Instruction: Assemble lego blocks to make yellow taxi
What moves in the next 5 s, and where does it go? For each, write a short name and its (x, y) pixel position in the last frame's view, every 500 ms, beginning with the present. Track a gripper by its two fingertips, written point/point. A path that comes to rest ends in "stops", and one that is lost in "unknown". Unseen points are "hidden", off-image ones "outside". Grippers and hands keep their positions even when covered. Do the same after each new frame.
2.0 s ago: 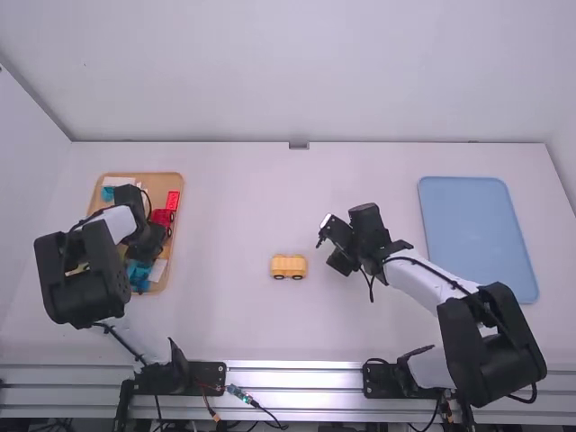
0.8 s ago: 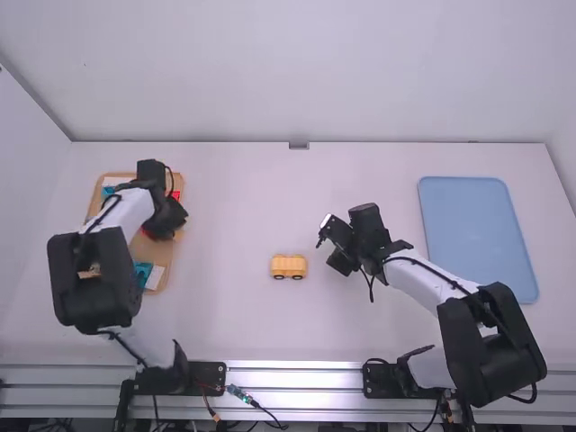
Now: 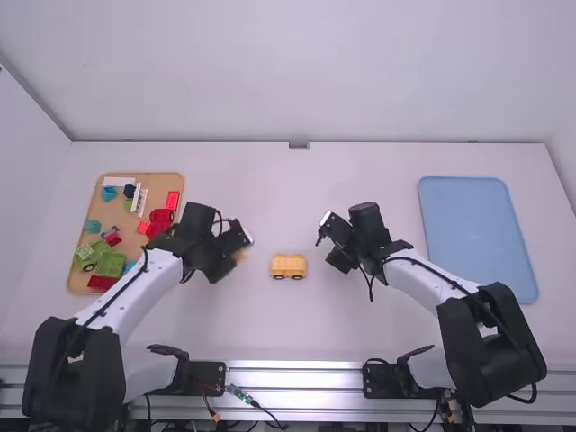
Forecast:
yellow lego block: (237, 256) (246, 262) (248, 263) stops
robot's left gripper: (229, 257)/(234, 266) (241, 267)/(242, 276) (244, 258)/(243, 267) (247, 257)/(246, 266) (247, 261)/(246, 270) (248, 253)/(247, 277) (250, 247)/(249, 278) (251, 242)/(250, 271) (252, 250)/(253, 275) (244, 250)/(247, 271) (247, 258)/(249, 276)
robot's right gripper: (331, 253)/(349, 223) (329, 254)/(346, 223) (325, 259)/(340, 227) (329, 263)/(340, 229) (327, 265)/(336, 231) (325, 271)/(332, 236) (312, 278)/(316, 241) (308, 283)/(310, 247) (300, 278)/(301, 245) (296, 282)/(297, 249) (296, 282)/(297, 249)

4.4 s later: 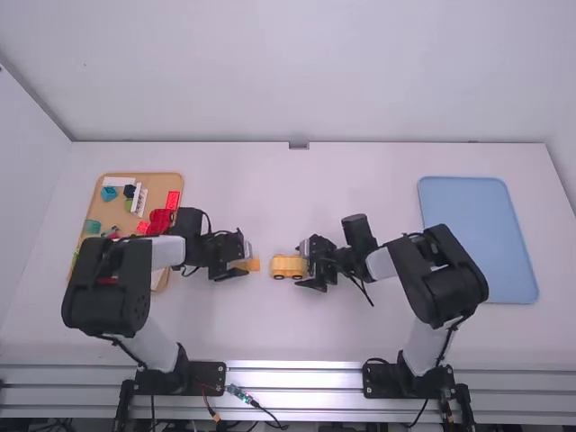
yellow lego block: (248, 265) (250, 265) (251, 265) (252, 266) (256, 262) (260, 258) (264, 255) (271, 256) (279, 258) (287, 259) (288, 260)
robot's left gripper: (245, 250)/(248, 272) (247, 258)/(248, 276) (248, 261)/(248, 271) (249, 262)/(249, 268) (249, 258)/(250, 265) (248, 251)/(249, 257) (262, 250)/(262, 257) (266, 251)/(266, 258) (278, 253)/(278, 260) (284, 254)/(285, 261) (284, 258)/(285, 266)
robot's right gripper: (296, 282)/(296, 250) (296, 282)/(297, 250) (296, 283)/(297, 251) (296, 283)/(297, 251) (289, 283)/(289, 253) (284, 279)/(285, 255) (287, 280)/(288, 254) (291, 278)/(292, 254) (292, 278)/(293, 259) stops

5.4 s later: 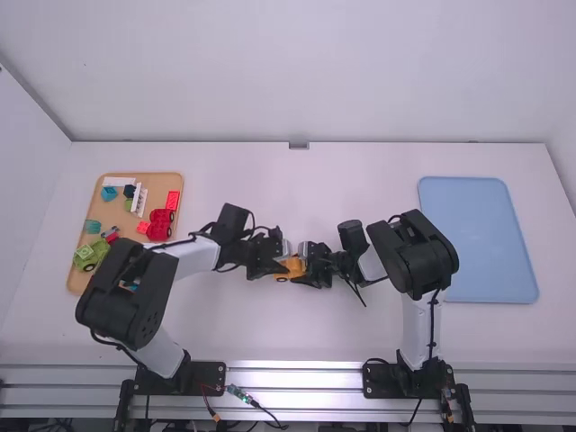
yellow toy car base: (291, 269) (292, 269) (292, 269) (293, 268) (293, 268) (292, 269) (291, 269) (291, 268) (293, 266) (326, 248) (398, 222)
yellow lego block: (290, 265) (292, 264) (292, 264) (294, 264) (295, 265) (293, 267) (292, 265) (292, 265) (294, 262) (327, 244) (400, 219)
robot's left gripper: (288, 260)/(288, 267) (289, 259)/(290, 266) (290, 259)/(290, 267) (292, 259)/(292, 267) (292, 258)/(292, 267) (290, 253)/(291, 281) (279, 234)/(281, 270) (245, 230)/(248, 268) (245, 232)/(248, 270) (245, 232)/(248, 270) (244, 224)/(249, 261)
robot's right gripper: (292, 278)/(293, 259) (292, 278)/(293, 259) (293, 278)/(294, 258) (294, 277)/(295, 258) (294, 277)/(295, 258) (292, 278)/(293, 259) (292, 278)/(293, 259) (291, 285)/(293, 252) (283, 277)/(284, 258) (307, 260)/(313, 242) (400, 214)/(419, 202)

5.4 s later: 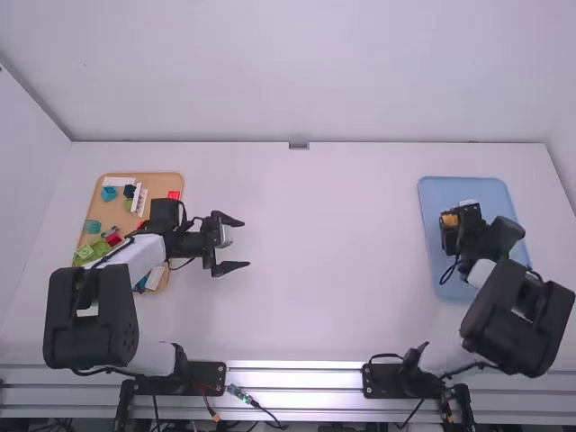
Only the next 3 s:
yellow toy car base: (453, 226) (456, 239) (458, 241) hidden (458, 241) stops
yellow lego block: (455, 222) (462, 236) hidden hidden (465, 239) stops
robot's left gripper: (244, 225)/(249, 261) (243, 224)/(249, 260) (225, 206)/(248, 226) (184, 204)/(220, 202) (181, 224)/(209, 225) (189, 259)/(203, 260) (193, 259)/(195, 259)
robot's right gripper: (442, 223)/(464, 219) (438, 229)/(473, 227) (430, 219)/(469, 216) (400, 218)/(438, 212) (393, 214)/(423, 213) (399, 243)/(414, 243) (402, 262)/(404, 262)

